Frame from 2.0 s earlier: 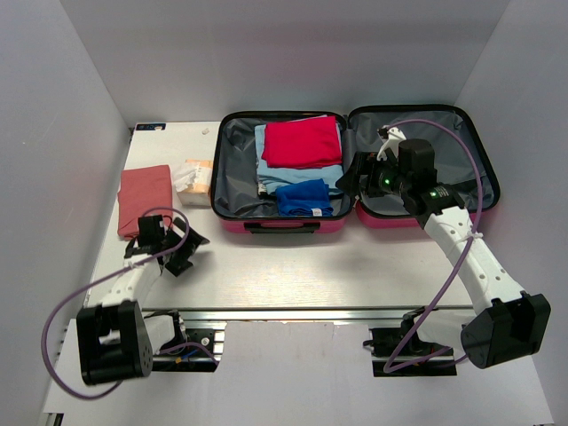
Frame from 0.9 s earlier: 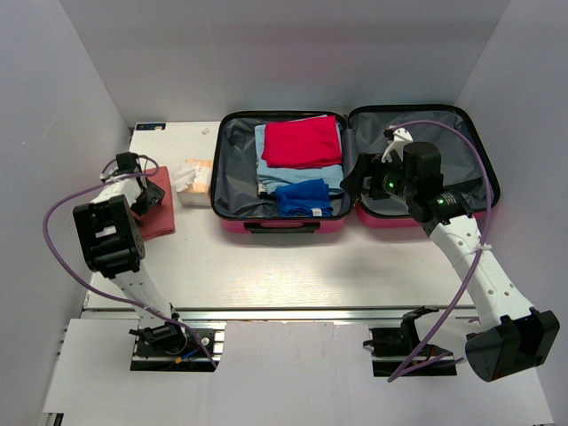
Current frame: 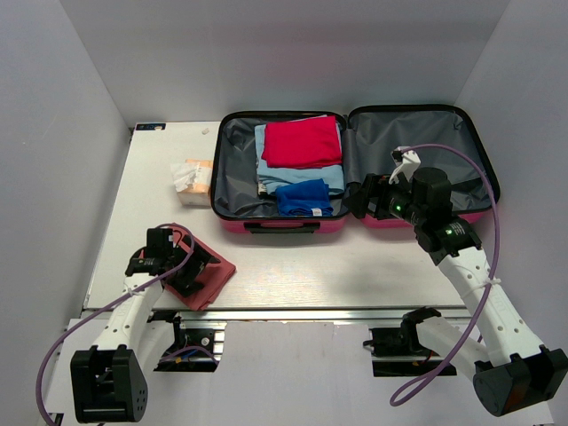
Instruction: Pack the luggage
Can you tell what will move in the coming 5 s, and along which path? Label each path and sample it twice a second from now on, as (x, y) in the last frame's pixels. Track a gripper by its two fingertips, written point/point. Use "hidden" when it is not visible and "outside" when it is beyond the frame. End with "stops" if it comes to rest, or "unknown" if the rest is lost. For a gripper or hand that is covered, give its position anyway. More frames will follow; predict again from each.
folded salmon-pink cloth: (191, 268) (220, 273) (259, 274) (292, 271) (292, 271) (292, 271) (292, 271) (294, 257) (298, 200) (305, 140) (303, 141)
robot's left gripper: (203, 285)/(219, 262) (240, 276)/(263, 259) (296, 283)/(324, 279) (322, 267)/(350, 269) (237, 259)/(267, 257) (234, 266)/(261, 261) (257, 260)/(275, 257) (270, 266)/(270, 266) (284, 193)/(285, 193) (282, 132)/(283, 132) (276, 140)/(277, 140)
robot's right gripper: (345, 200)/(368, 197) (347, 200)/(371, 198) (351, 204)/(376, 202) (362, 223)/(387, 229) (347, 258)/(371, 264) (325, 283)/(348, 287) (319, 279)/(339, 282) (329, 272)/(329, 272) (317, 200)/(319, 200) (325, 131)/(327, 132) (330, 136)/(331, 136)

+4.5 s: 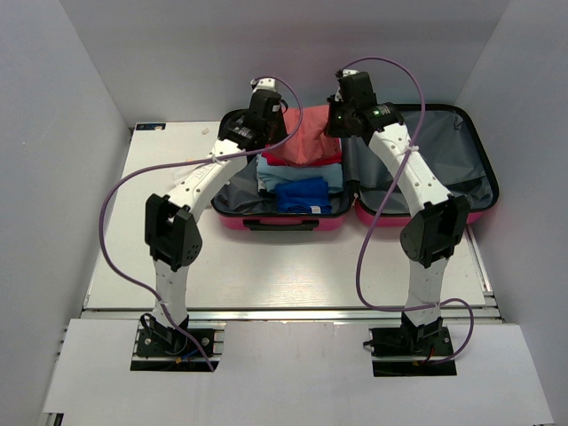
robot's left gripper: (282, 131)/(283, 131) (275, 141)/(276, 141) (274, 132)/(275, 132) (274, 126)/(275, 126) (271, 136)/(274, 135) (273, 138)/(276, 138) (271, 141)/(274, 140) (259, 145)/(281, 139) (265, 134)/(274, 131) (262, 137)/(274, 133) (227, 107)/(254, 101)
robot's right gripper: (327, 132)/(329, 132) (330, 136)/(331, 136) (333, 130)/(334, 130) (335, 131)/(336, 132) (327, 126)/(348, 130) (332, 119)/(354, 122) (330, 124)/(353, 127) (313, 118)/(333, 120) (309, 131)/(328, 136) (310, 131)/(331, 136) (317, 105)/(340, 107)

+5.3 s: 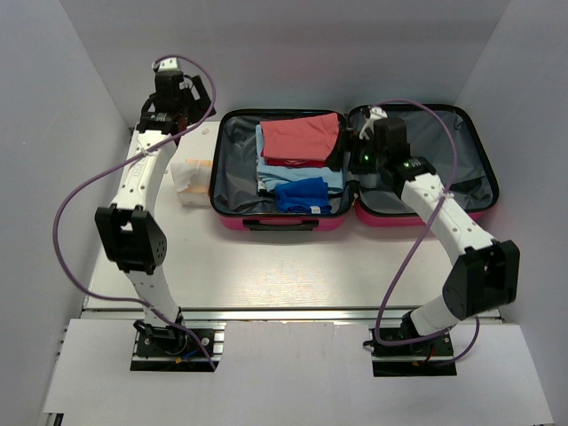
orange and white tissue pack: (195, 183) (195, 185) (201, 240) (204, 277) (208, 276) (221, 273) (249, 262) (267, 258) (270, 255) (266, 255) (259, 256)
robot's left gripper: (181, 117)/(208, 107) (185, 163)/(208, 154) (180, 233)/(202, 219) (186, 258)/(207, 238) (171, 271)/(192, 247) (204, 284)/(222, 262) (235, 274)/(250, 255) (280, 278)/(302, 266) (253, 288)/(276, 273) (236, 293)/(255, 273) (231, 288)/(249, 267)
robot's right gripper: (326, 161)/(350, 162) (344, 189)/(369, 190) (346, 202)/(371, 203) (338, 220)/(361, 219) (334, 225)/(355, 222) (332, 228)/(353, 224) (328, 231)/(349, 228) (330, 231)/(352, 229) (313, 247)/(330, 239) (281, 263)/(298, 251) (267, 285)/(281, 269)

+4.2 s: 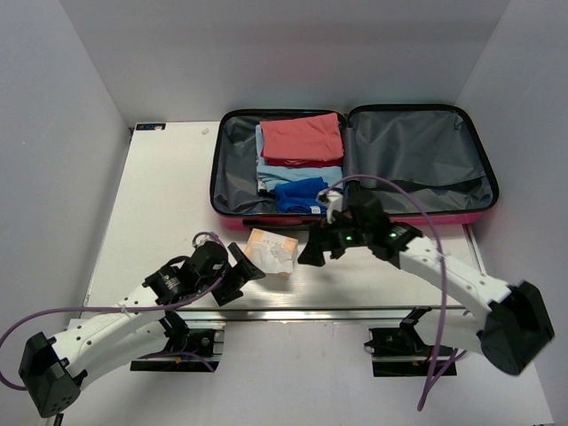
orange and white tissue pack: (271, 254) (264, 255) (256, 256) (257, 257) (257, 257) (258, 246) (260, 225) (246, 179) (242, 170) stops
robot's left gripper: (243, 292)/(263, 274) (236, 291)/(254, 270) (226, 286)/(244, 264) (223, 274)/(243, 255) (235, 264)/(248, 253) (247, 257)/(253, 252) (253, 236)/(258, 234) (234, 174)/(240, 171) (229, 172)/(233, 171) (230, 164)/(233, 163) (226, 164)/(239, 158)
robot's right gripper: (298, 259)/(313, 249) (277, 257)/(295, 244) (262, 298)/(275, 279) (272, 257)/(295, 248) (270, 274)/(280, 268) (271, 272)/(275, 270) (276, 258)/(280, 256) (257, 199)/(261, 197) (252, 192)/(255, 191) (252, 183)/(254, 182) (237, 175)/(258, 169)

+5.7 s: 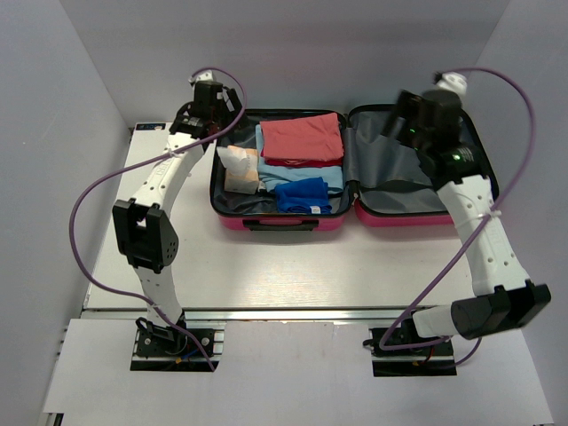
pink and teal suitcase: (353, 167) (353, 167) (353, 167) (353, 167) (353, 167) (353, 166) (351, 161) (316, 142) (296, 147) (286, 157) (286, 157)
robot's left gripper: (217, 132)/(243, 121) (162, 175)/(189, 161) (185, 214)/(210, 202) (186, 215)/(210, 202) (196, 198)/(220, 185) (208, 212)/(221, 204) (216, 207)/(220, 205) (217, 206)/(221, 204) (208, 221)/(225, 210) (175, 230)/(199, 210) (161, 205)/(180, 184)
robot's right gripper: (387, 122)/(418, 131) (471, 200)/(493, 222) (476, 203)/(495, 225) (471, 201)/(488, 226) (460, 206)/(472, 231) (453, 214)/(455, 218) (457, 190)/(459, 191) (371, 134)/(381, 135) (248, 237)/(267, 212) (305, 162)/(339, 158) (378, 142)/(405, 151)

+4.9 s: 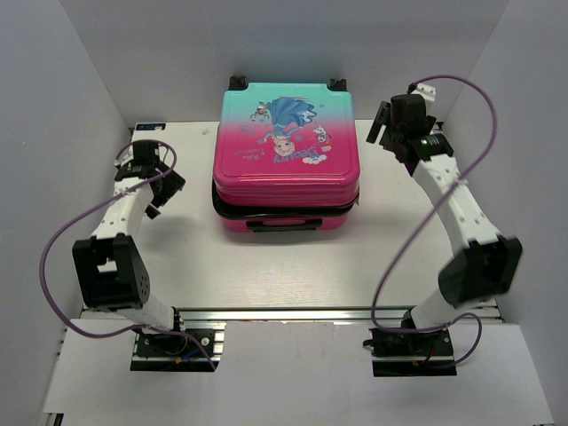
pink and teal suitcase: (286, 157) (283, 160) (278, 168) (280, 172) (280, 172) (281, 172) (286, 173) (290, 169) (294, 165) stops
robot's left gripper: (159, 212)/(179, 191) (201, 174)/(218, 163) (212, 148)/(232, 139) (194, 150)/(215, 138) (136, 173)/(157, 153) (179, 247)/(197, 224) (198, 244)/(215, 223) (205, 190)/(224, 174) (201, 191)/(221, 175) (207, 193)/(225, 176) (204, 197)/(223, 180)
robot's right gripper: (377, 135)/(406, 144) (354, 162)/(377, 168) (332, 222)/(358, 224) (342, 224)/(371, 226) (380, 140)/(407, 150) (355, 111)/(377, 119) (367, 144)/(382, 148) (383, 169)/(396, 174) (379, 159)/(393, 163) (379, 133)/(407, 142) (380, 165)/(410, 170)

